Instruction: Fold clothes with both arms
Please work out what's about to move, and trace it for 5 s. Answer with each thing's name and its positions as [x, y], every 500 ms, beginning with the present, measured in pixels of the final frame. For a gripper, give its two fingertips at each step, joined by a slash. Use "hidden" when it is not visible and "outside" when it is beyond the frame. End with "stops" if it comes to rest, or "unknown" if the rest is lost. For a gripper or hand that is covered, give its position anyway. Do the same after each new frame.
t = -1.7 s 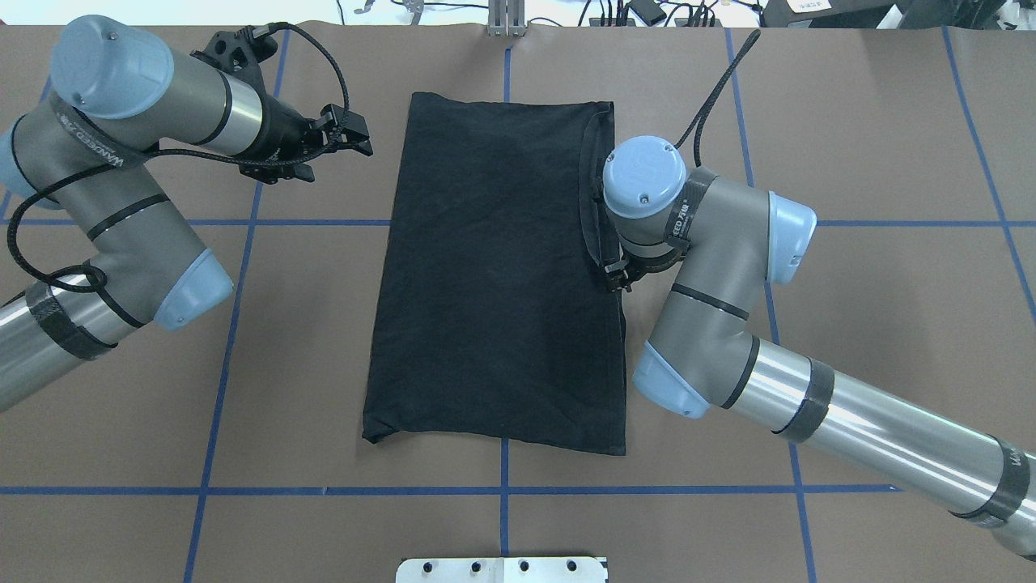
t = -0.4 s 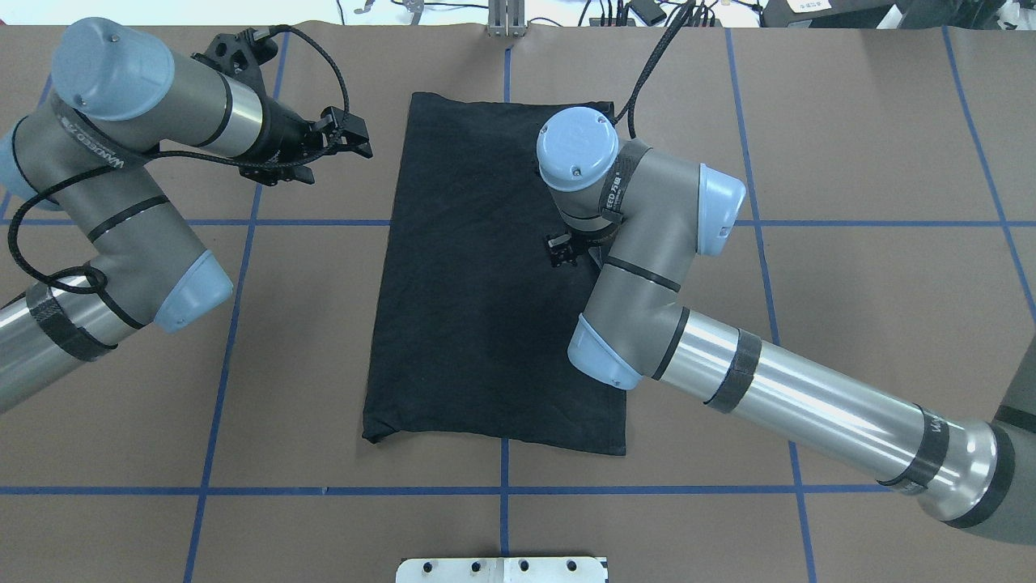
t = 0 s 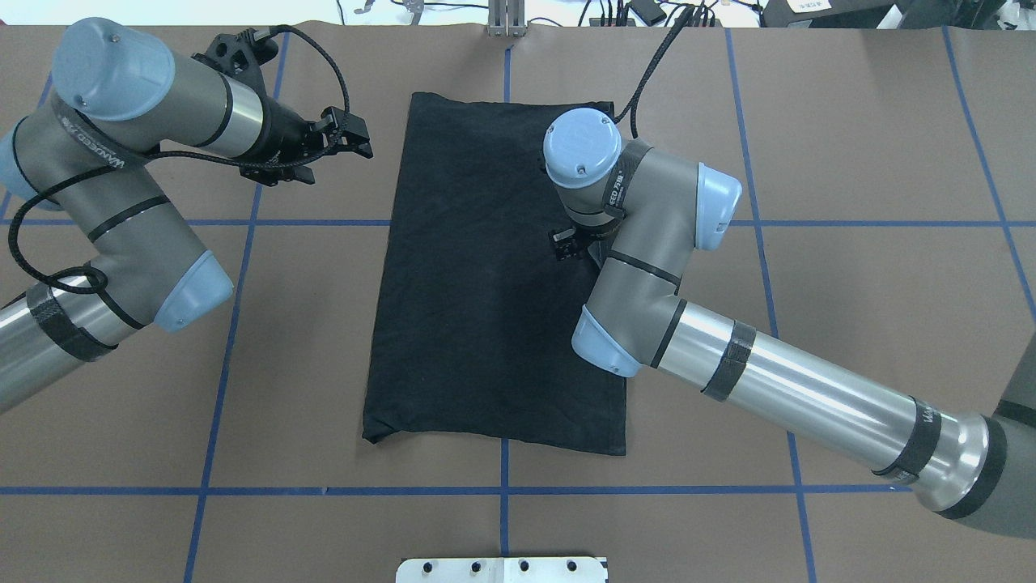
robot's left gripper: [314, 176]/[368, 153] [315, 175]/[369, 152] [318, 173]/[372, 150] [320, 172]/[373, 149] [324, 169]/[378, 146] [333, 160]/[387, 136] [339, 153]/[394, 129] stops
robot's right gripper: [579, 255]/[630, 230] [589, 246]/[640, 222] [597, 243]/[649, 219] [618, 242]/[670, 218] [623, 224]/[677, 200] [603, 211]/[657, 188] [594, 194]/[645, 172] [602, 181]/[652, 160] [602, 180]/[652, 159] [616, 173]/[665, 151] [613, 165]/[663, 143]

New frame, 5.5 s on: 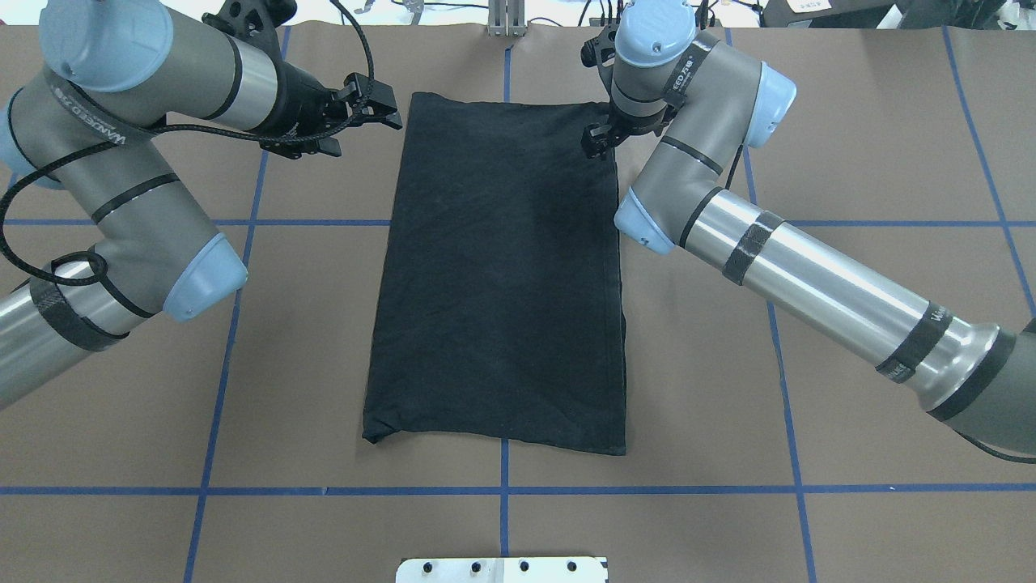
robot's left gripper: [341, 148]/[397, 124] [341, 148]/[397, 124] [342, 147]/[398, 123] [338, 147]/[394, 123] [317, 193]/[374, 170] [323, 304]/[377, 280] [348, 396]/[399, 370] [344, 419]/[395, 394] [348, 434]/[400, 411] [358, 445]/[404, 425] [367, 448]/[407, 431]
robot's right gripper: [603, 156]/[652, 134] [607, 157]/[655, 135] [612, 159]/[660, 137] [601, 145]/[651, 125] [584, 161]/[642, 153] [593, 223]/[655, 227] [600, 269]/[664, 277] [594, 293]/[655, 302] stops

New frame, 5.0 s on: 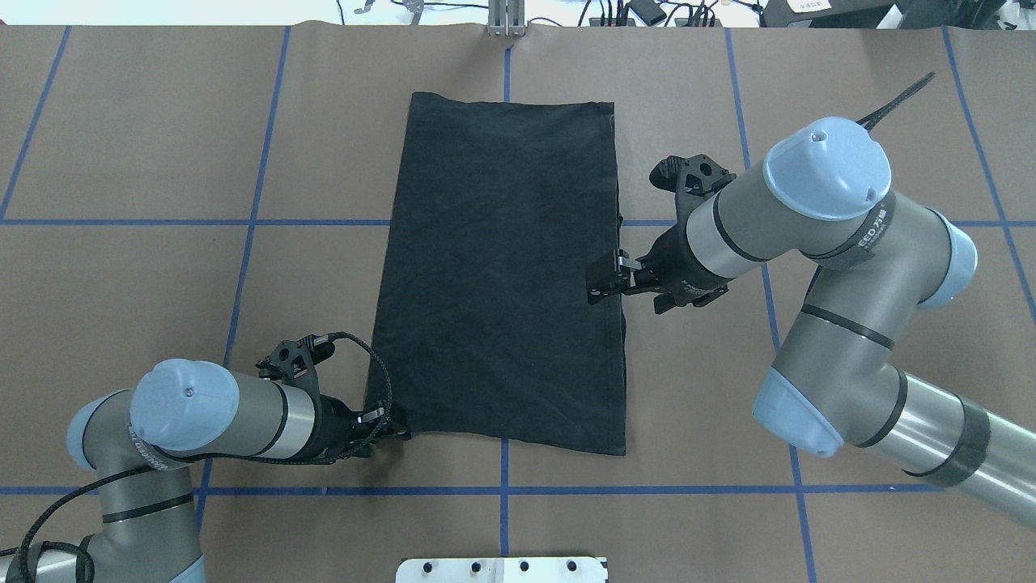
robot's left gripper: [368, 448]/[407, 432] [374, 444]/[403, 431] [388, 432]/[390, 432] stops
robot's right gripper: [591, 299]/[652, 307] [593, 298]/[653, 306] [595, 300]/[655, 308] [593, 309]/[653, 316] [590, 326]/[650, 333] [561, 385]/[622, 395] [568, 413]/[629, 423] [573, 420]/[634, 430] [573, 422]/[633, 431] [577, 425]/[626, 433] [586, 428]/[615, 432]

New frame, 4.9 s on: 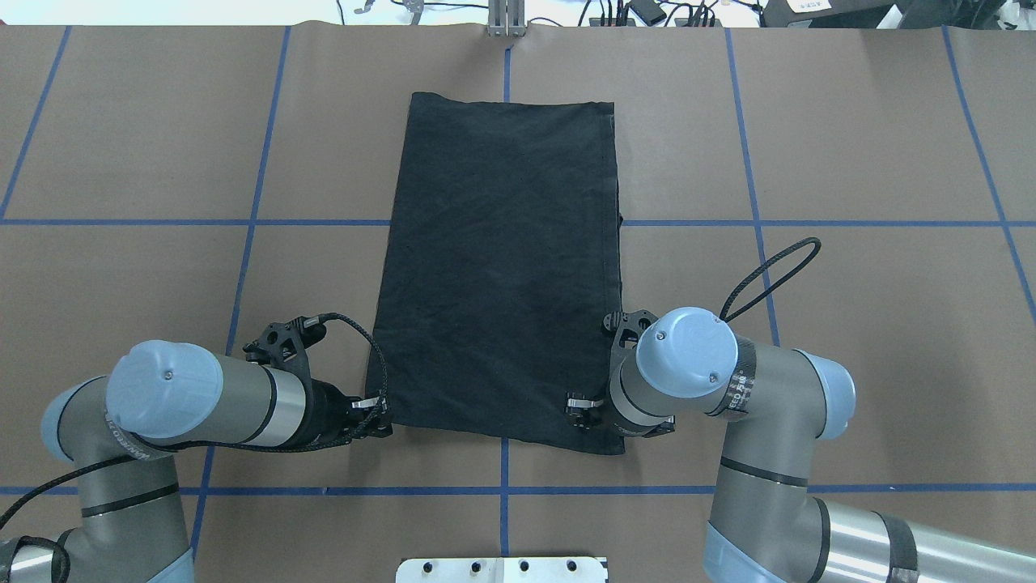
black shorts: [502, 274] [502, 274] [502, 273] [502, 275] [506, 297] [517, 326] [517, 346] [514, 352] [516, 332] [516, 303] [515, 285]
robot's left gripper: [386, 428]/[388, 427] [385, 426]/[387, 425] [385, 424]/[387, 423] [382, 418]/[384, 417] [377, 438]/[380, 437] [376, 470]/[378, 469] [383, 518]/[385, 517] [384, 534]/[386, 533] [391, 452]/[394, 451] [409, 332]/[411, 331] [410, 256]/[412, 255]
robot's right gripper: [582, 427]/[619, 432] [593, 430]/[607, 432] [598, 428]/[599, 428] [586, 427]/[587, 427] [598, 467]/[599, 468] [639, 487]/[640, 487] [656, 505]/[657, 505] [655, 481]/[656, 482] [652, 394]/[652, 395] [633, 332]/[634, 333] [631, 262]/[631, 262]

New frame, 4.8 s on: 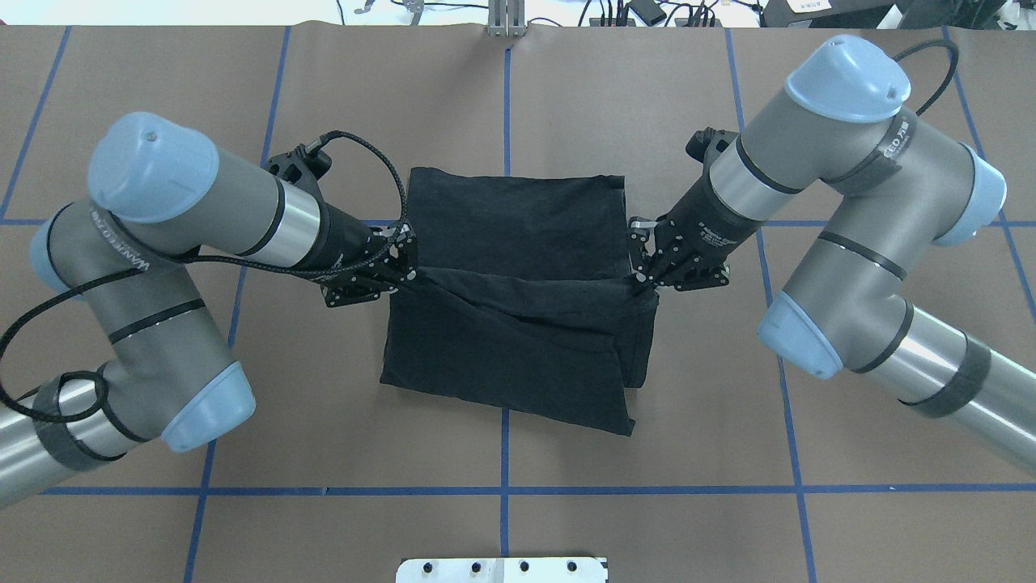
black shorts: [518, 293] [512, 276] [514, 269] [514, 263] [513, 257] stops
robot's left gripper: [415, 287]/[417, 286] [397, 228]/[399, 226] [408, 201]/[409, 199] [404, 183]/[405, 181] [396, 172]/[397, 170] [415, 162]/[417, 161] [420, 161]/[438, 143] [392, 148]/[433, 105] [379, 149]/[420, 107] [371, 155]/[412, 114] [369, 156]/[410, 114]
robot's right gripper: [635, 295]/[635, 296] [621, 229]/[622, 230] [624, 195]/[624, 195] [616, 186]/[617, 186] [621, 185]/[622, 185] [617, 181]/[618, 181] [609, 174]/[626, 184] [596, 149]/[645, 179] [551, 169]/[607, 188] [548, 193]/[602, 189] [563, 220]/[598, 214]

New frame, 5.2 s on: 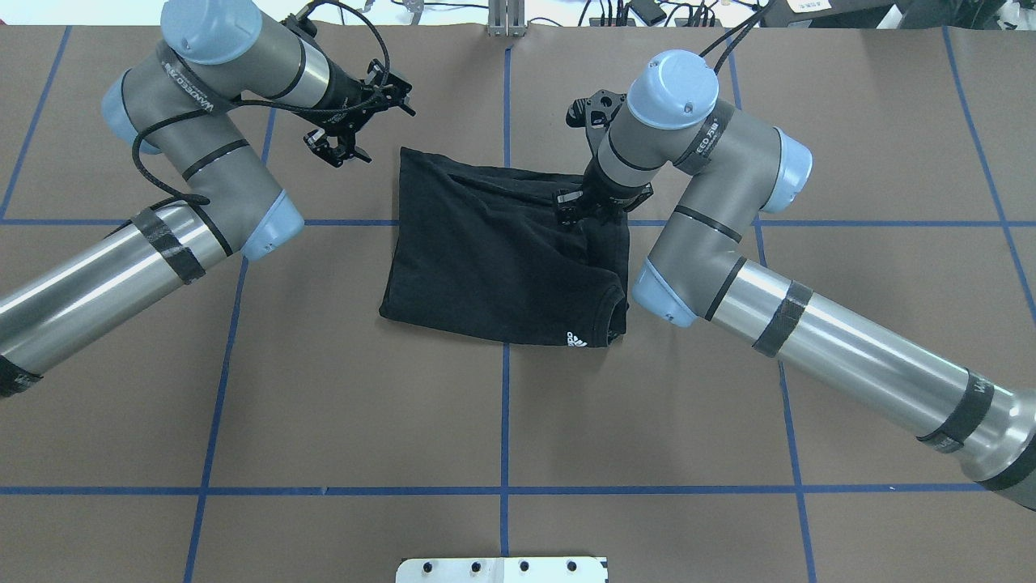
black shorts: [508, 253] [508, 253] [508, 253] [508, 253] [508, 253] [508, 252] [508, 251] [516, 248] [526, 241] stops
robot's left gripper: [369, 156]/[410, 115] [368, 157]/[408, 116] [364, 160]/[405, 119] [363, 160]/[404, 119] [364, 160]/[404, 119] [364, 160]/[405, 119] [365, 159]/[406, 118] [365, 159]/[405, 118] [365, 160]/[406, 119] [361, 150]/[402, 109] [314, 121]/[360, 86]
robot's right gripper: [566, 226]/[598, 220] [565, 234]/[596, 228] [564, 240]/[594, 234] [563, 244]/[587, 239] [575, 240]/[575, 240] [579, 218]/[580, 218] [594, 204]/[595, 204] [608, 202]/[609, 202] [614, 189]/[617, 189] [607, 165]/[651, 161] [656, 118]/[712, 115]

